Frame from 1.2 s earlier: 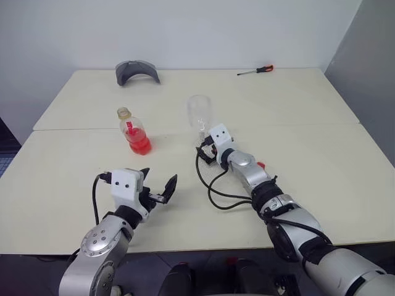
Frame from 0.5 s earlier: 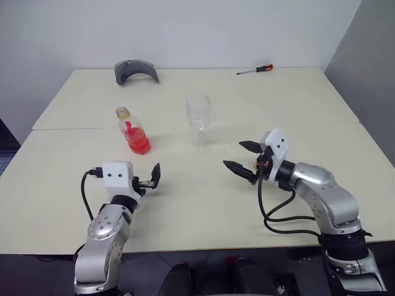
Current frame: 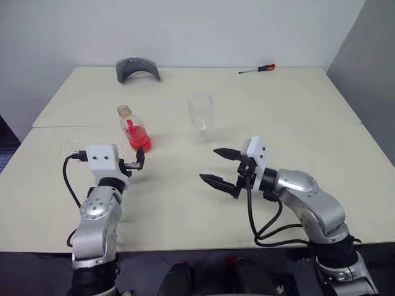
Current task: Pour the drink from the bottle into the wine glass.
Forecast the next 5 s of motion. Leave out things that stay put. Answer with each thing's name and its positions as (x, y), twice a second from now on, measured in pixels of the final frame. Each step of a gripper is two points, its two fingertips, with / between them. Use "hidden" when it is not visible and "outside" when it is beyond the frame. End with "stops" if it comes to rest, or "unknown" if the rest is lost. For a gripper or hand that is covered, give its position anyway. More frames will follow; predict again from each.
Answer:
plastic bottle of red drink: (135, 130) (136, 128) (136, 128) (136, 127) (139, 127) (143, 117) (152, 84) (159, 76) (162, 76) (163, 74) (165, 71)
left gripper: (107, 149)/(141, 147) (115, 136)/(147, 135) (120, 131)/(151, 129) (124, 125)/(154, 124) (129, 122)/(151, 121) (133, 112)/(154, 113) (143, 77)/(165, 86) (154, 65)/(169, 83) (160, 65)/(167, 87) (163, 61)/(165, 85) (165, 58)/(164, 82)
right gripper: (199, 175)/(214, 150) (191, 168)/(207, 145) (193, 165)/(210, 143) (194, 162)/(212, 141) (195, 159)/(213, 138) (197, 152)/(216, 133) (206, 120)/(226, 101) (204, 109)/(224, 93) stops

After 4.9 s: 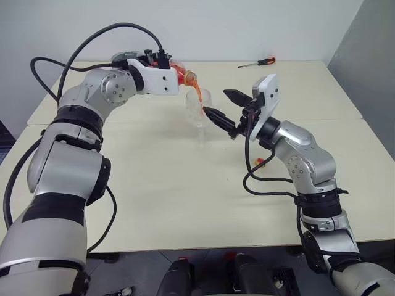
plastic bottle of red drink: (165, 72) (165, 70) (165, 68) (164, 68) (163, 67) (160, 69) (145, 68) (136, 101) (131, 124) (132, 129) (132, 131)
left gripper: (165, 58)/(164, 82) (165, 57)/(164, 81) (166, 55)/(164, 80) (164, 55)/(164, 79) (162, 55)/(165, 78) (156, 57)/(165, 78) (137, 62)/(157, 71) (127, 98)/(148, 99) (121, 120)/(142, 120) (120, 125)/(147, 126) (120, 130)/(151, 131)
right gripper: (202, 107)/(223, 91) (203, 108)/(224, 91) (203, 108)/(224, 91) (203, 109)/(223, 92) (203, 111)/(223, 94) (203, 115)/(222, 97) (206, 133)/(224, 111) (207, 152)/(224, 128) (204, 153)/(222, 130) (202, 151)/(220, 129) (201, 150)/(219, 129)

